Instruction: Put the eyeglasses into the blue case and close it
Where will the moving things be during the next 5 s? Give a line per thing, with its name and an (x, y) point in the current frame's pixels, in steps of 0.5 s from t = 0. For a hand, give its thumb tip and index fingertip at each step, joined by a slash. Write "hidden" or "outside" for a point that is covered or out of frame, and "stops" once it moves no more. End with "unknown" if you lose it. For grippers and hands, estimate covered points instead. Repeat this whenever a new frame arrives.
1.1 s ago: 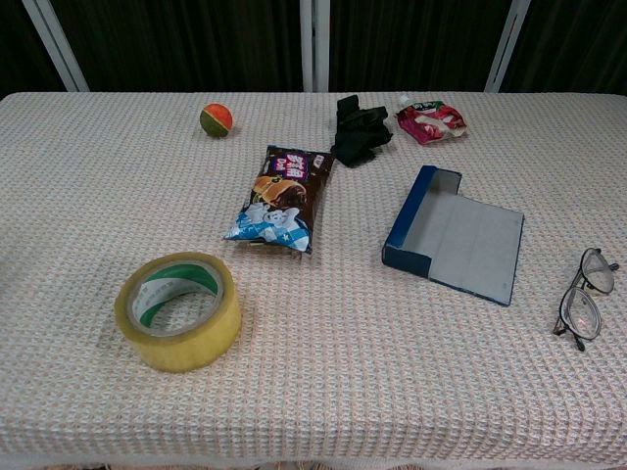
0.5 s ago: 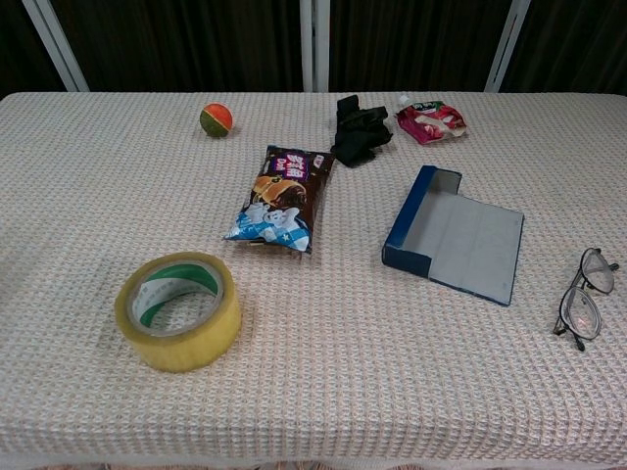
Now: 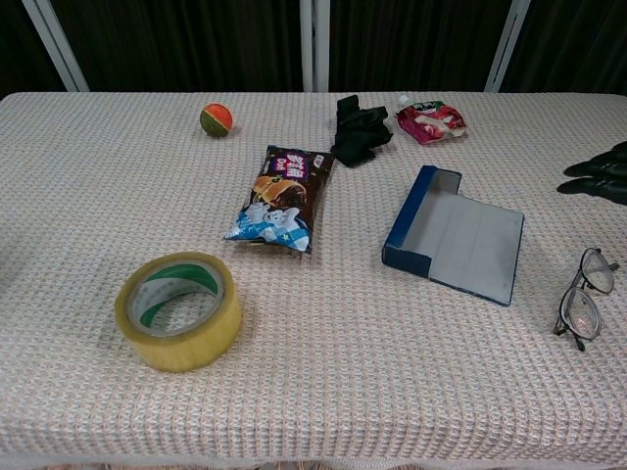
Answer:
thin-framed eyeglasses: (586, 297) (586, 297) (585, 298) (580, 294) (578, 291) (547, 259) (469, 222) (445, 220) (436, 221) stops
right robot hand: (625, 257)/(557, 189) (601, 295)/(531, 245) (588, 294)/(551, 267) (577, 283)/(572, 279) (575, 279)/(571, 276) (553, 252)/(549, 249) (477, 213)/(473, 212) (452, 213)/(448, 212) (441, 210)/(418, 196) (482, 223)/(410, 165) (548, 259)/(457, 183)

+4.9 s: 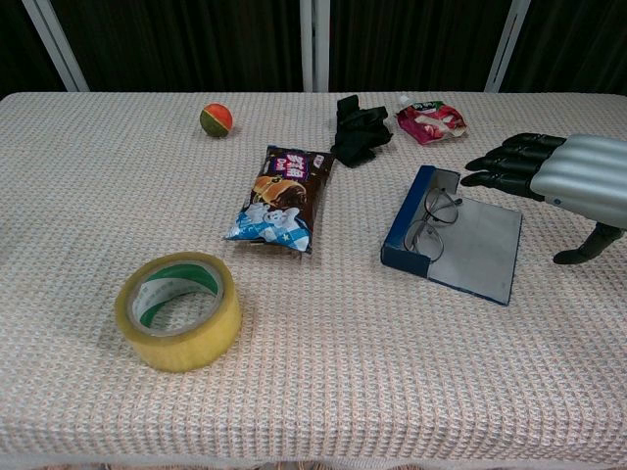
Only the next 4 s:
thin-framed eyeglasses: (432, 224) (432, 224) (413, 219) (404, 213) (412, 216) (479, 237) (476, 245) hidden hidden
blue glasses case: (454, 235) (454, 235) (436, 229) (424, 221) (425, 219) (486, 233) (480, 241) (459, 236) (459, 236)
right robot hand: (554, 258)/(461, 182) (526, 261)/(438, 187) (495, 259)/(416, 192) (483, 246)/(446, 226) (477, 229)/(461, 223) (537, 222)/(528, 220) (506, 218)/(489, 209) (480, 216)/(426, 122) (540, 176)/(503, 69)

